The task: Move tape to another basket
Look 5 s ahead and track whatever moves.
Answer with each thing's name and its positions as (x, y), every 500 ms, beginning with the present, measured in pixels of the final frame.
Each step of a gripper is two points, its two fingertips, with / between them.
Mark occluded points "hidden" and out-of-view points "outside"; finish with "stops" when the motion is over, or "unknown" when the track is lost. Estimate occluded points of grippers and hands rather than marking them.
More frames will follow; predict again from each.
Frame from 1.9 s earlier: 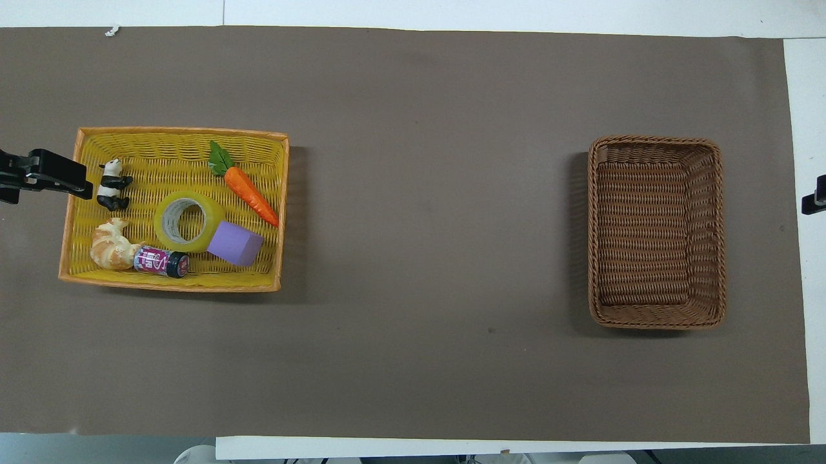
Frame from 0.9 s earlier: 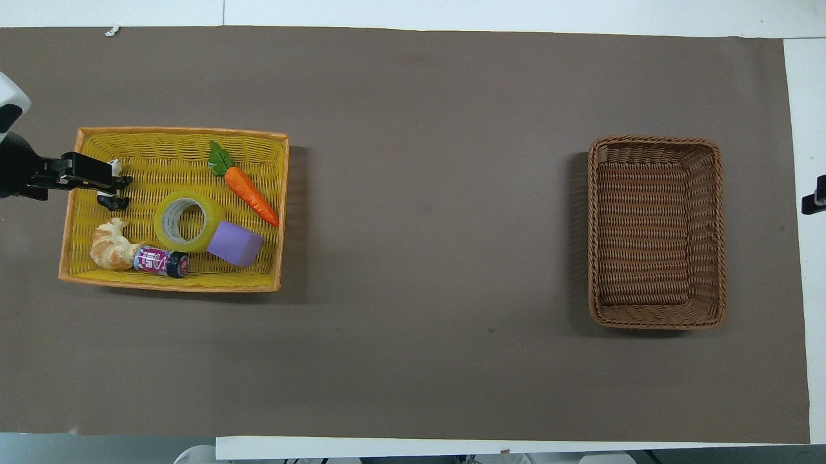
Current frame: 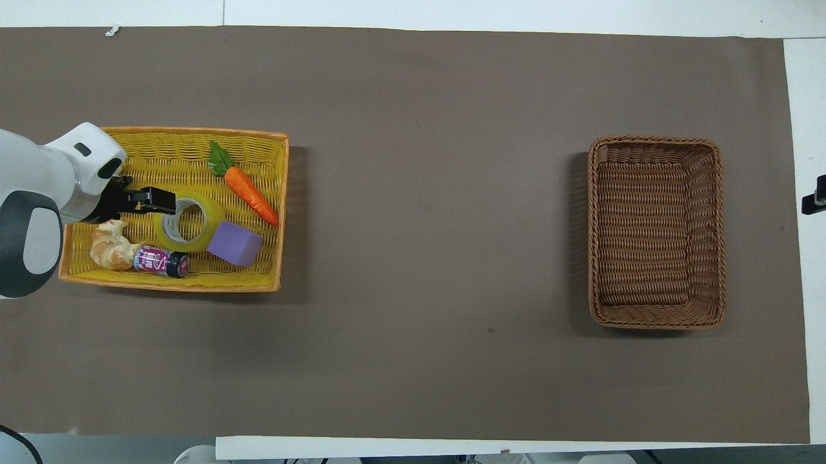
yellow tape roll: (188, 220) (188, 220) (188, 220) (188, 220) (188, 220) (188, 220) (190, 218) (191, 208) (202, 184) (287, 178) (396, 195)
robot's left gripper: (168, 207)/(116, 212) (164, 210)/(114, 216) (171, 209)/(123, 216) (161, 211)/(125, 216) (165, 212)/(130, 218) (174, 218)/(140, 223) (183, 220)/(157, 225) (176, 217)/(166, 219) (162, 186)/(150, 188) (276, 187)/(264, 192) (376, 206)/(364, 212)

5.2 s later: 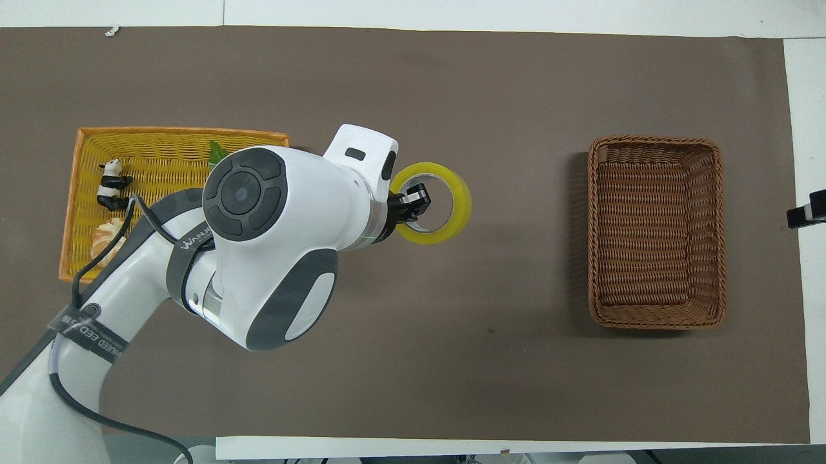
robot's right gripper: outside/(794, 219) (772, 219)/(734, 209) (663, 219)/(647, 212) (556, 207)/(538, 199) (505, 216)/(485, 205) (487, 218)/(463, 207) (482, 221)/(457, 210) (479, 218)/(454, 208) (472, 220)/(448, 207) stops

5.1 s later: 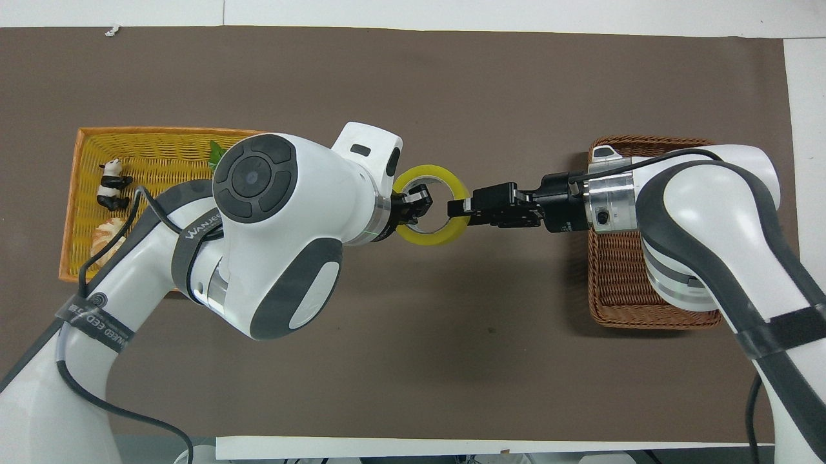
yellow tape roll: (430, 205) (430, 206) (435, 203) (475, 189) (566, 197) (643, 224) (652, 243) (654, 250) stops
robot's left gripper: (411, 215)/(399, 221) (411, 216)/(399, 222) (422, 208)/(390, 224) (402, 186)/(355, 212) (241, 146)/(184, 181) (96, 129)/(40, 163) (53, 140)/outside (49, 143)/outside (55, 144)/outside (80, 146)/(15, 161) (90, 170)/(21, 182)
robot's right gripper: (465, 218)/(450, 209) (464, 218)/(450, 210) (464, 219)/(449, 210) (506, 198)/(495, 185) (598, 211)/(589, 199) (680, 242)/(674, 234) (681, 255)/(675, 251) (685, 259)/(676, 255) (722, 248)/(703, 246) (749, 222)/(712, 225) (800, 232)/(740, 235)

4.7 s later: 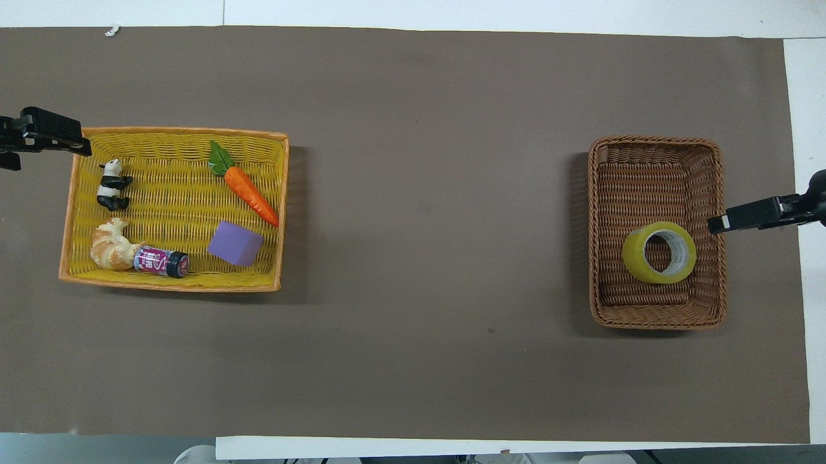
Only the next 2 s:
robot's left gripper: (81, 147)/(15, 161) (87, 179)/(15, 190) (77, 185)/(3, 195) (77, 186)/(3, 196) (93, 189)/(23, 196)
robot's right gripper: (759, 223)/(713, 226) (820, 237)/(756, 237) outside/(778, 238) outside/(792, 210) outside/(807, 213)

